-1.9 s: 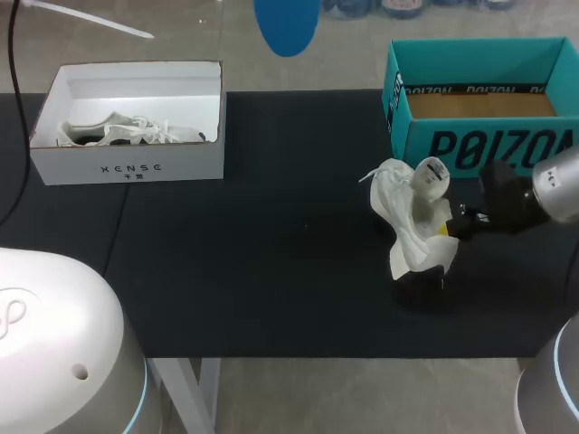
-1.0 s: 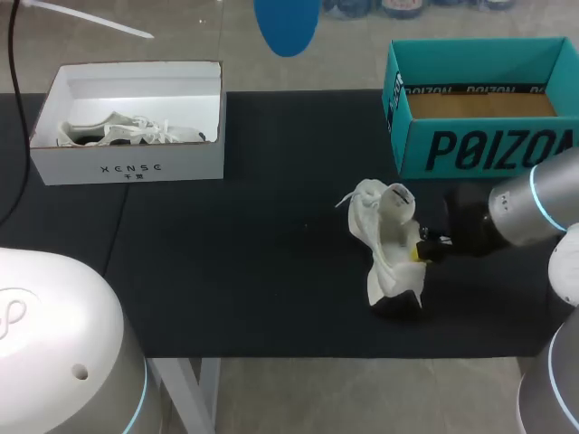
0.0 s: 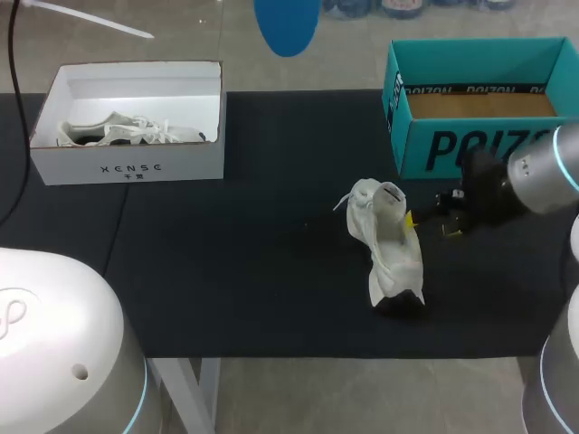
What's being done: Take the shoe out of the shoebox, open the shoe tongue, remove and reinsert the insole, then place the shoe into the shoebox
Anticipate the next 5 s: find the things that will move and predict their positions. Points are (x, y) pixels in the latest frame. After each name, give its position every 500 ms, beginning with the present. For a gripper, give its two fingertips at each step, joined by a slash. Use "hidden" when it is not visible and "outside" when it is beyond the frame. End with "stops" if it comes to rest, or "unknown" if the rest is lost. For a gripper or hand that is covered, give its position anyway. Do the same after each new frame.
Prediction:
robot's right gripper: (407, 225)/(441, 231) (430, 211)/(462, 217) (447, 203)/(474, 215) (455, 168)/(468, 199) (421, 135)/(424, 182) (395, 113)/(393, 164) (379, 81)/(377, 135) (379, 69)/(378, 124) stops

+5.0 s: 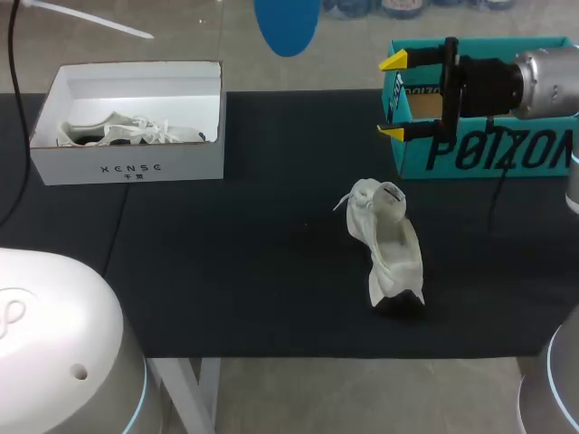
black and blue insole: (286, 14) (271, 37) (257, 60) (245, 79) (245, 81) (252, 82) (271, 91) (291, 112) (318, 121) (348, 118) (366, 116)
robot's left gripper: outside outside (217, 44)/(216, 46) (215, 60)/(215, 63) (215, 64)/(215, 67) (215, 63)/(215, 66) (248, 81)/(248, 85) (273, 109)/(273, 112) (297, 127)/(297, 130) (336, 124)/(335, 126) (357, 119)/(357, 122)

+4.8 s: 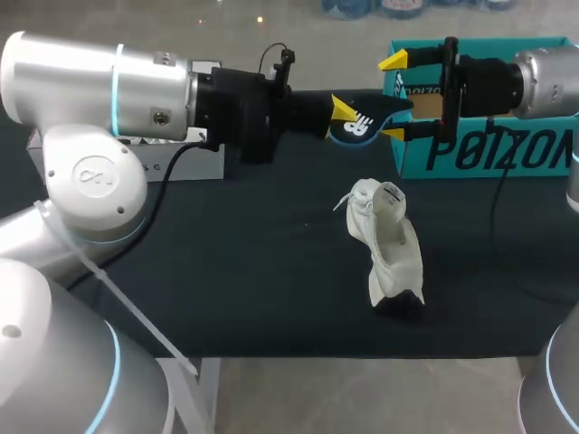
black and blue insole: (366, 116) (366, 116) (366, 116) (366, 116) (365, 121) (369, 138) (374, 150) (376, 153) (377, 157) (379, 162) (381, 169)
robot's left gripper: (353, 120)/(352, 122) (353, 120)/(352, 123) (352, 126)/(351, 129) (353, 126)/(344, 151) (306, 81)/(279, 138) (306, 36)/(265, 88) (315, 39)/(261, 76) (319, 42)/(259, 69) (320, 41)/(260, 67) (341, 41)/(279, 54) (370, 64)/(308, 68)
robot's right gripper: (379, 69)/(378, 124) (379, 77)/(379, 117) (379, 96)/(379, 99) (379, 96)/(379, 99) (379, 96)/(379, 99) (379, 111)/(379, 114) (386, 126)/(386, 129) (388, 125)/(388, 128) (388, 125)/(388, 128) (390, 143)/(391, 146) (391, 150)/(391, 152)

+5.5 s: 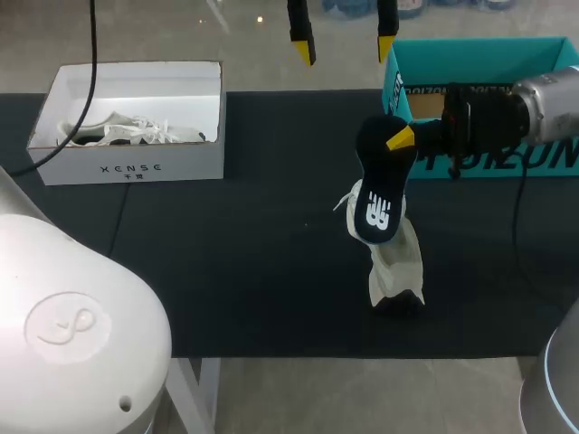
robot's left gripper: (376, 61)/(313, 63) (355, 53)/(295, 63) (302, 94)/(254, 115) (305, 98)/(276, 141) (302, 101)/(288, 148) (314, 134)/(304, 172) (355, 139)/(346, 178) (380, 149)/(372, 183) (376, 161)/(374, 168) (379, 160)/(378, 162) (368, 163)/(367, 165)
robot's right gripper: (388, 148)/(389, 150) (388, 148)/(389, 150) (388, 148)/(388, 150) (388, 148)/(388, 150) (388, 148)/(388, 150) (388, 148)/(388, 150) (388, 148)/(388, 150) (388, 148)/(388, 150) (388, 148)/(388, 150) (389, 146)/(390, 152) (436, 128)/(441, 164)

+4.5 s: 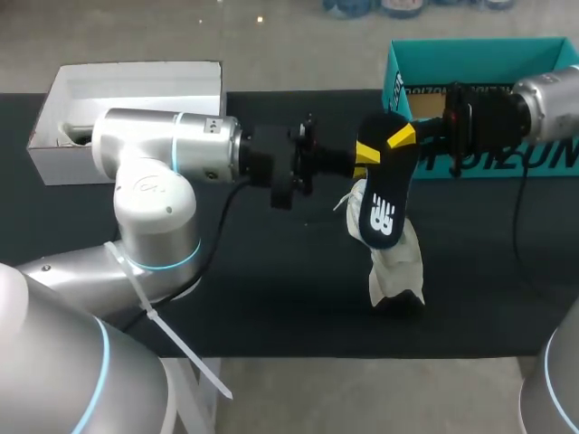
black and blue insole: (386, 178) (378, 182) (374, 189) (374, 198) (375, 203) (377, 207) (378, 208) (378, 208) (377, 218) (373, 244) (370, 280)
robot's left gripper: (379, 160)/(378, 162) (368, 163)/(367, 165) (365, 171)/(365, 173) (365, 183)/(365, 185) (366, 187)/(365, 189) (368, 191)/(368, 193) (369, 192)/(368, 194) (369, 192)/(368, 194) (369, 192)/(369, 194) (366, 219)/(366, 221) (361, 264)/(361, 267)
robot's right gripper: (389, 146)/(390, 152) (436, 128)/(441, 164) (476, 128)/(492, 160) (476, 138)/(496, 166) (492, 184)/(530, 189) (518, 185)/(558, 179) (525, 181)/(567, 179) (528, 184)/(570, 182) stops

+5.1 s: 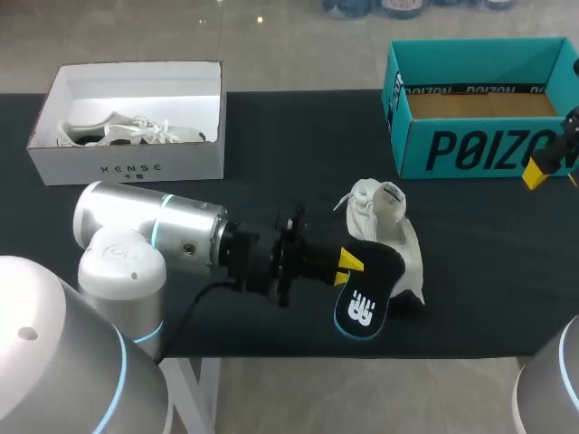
black and blue insole: (369, 288) (365, 287) (366, 288) (377, 287) (389, 268) (391, 263) (392, 251) (398, 247) (401, 256) stops
robot's left gripper: (362, 270)/(361, 273) (358, 274)/(358, 276) (358, 275)/(358, 277) (369, 276)/(368, 279) (382, 259)/(381, 261) (389, 258)/(388, 260) (385, 248)/(384, 250) (390, 240)/(389, 242) (401, 238)/(393, 258) (401, 243)/(397, 254) (398, 247)/(397, 249)

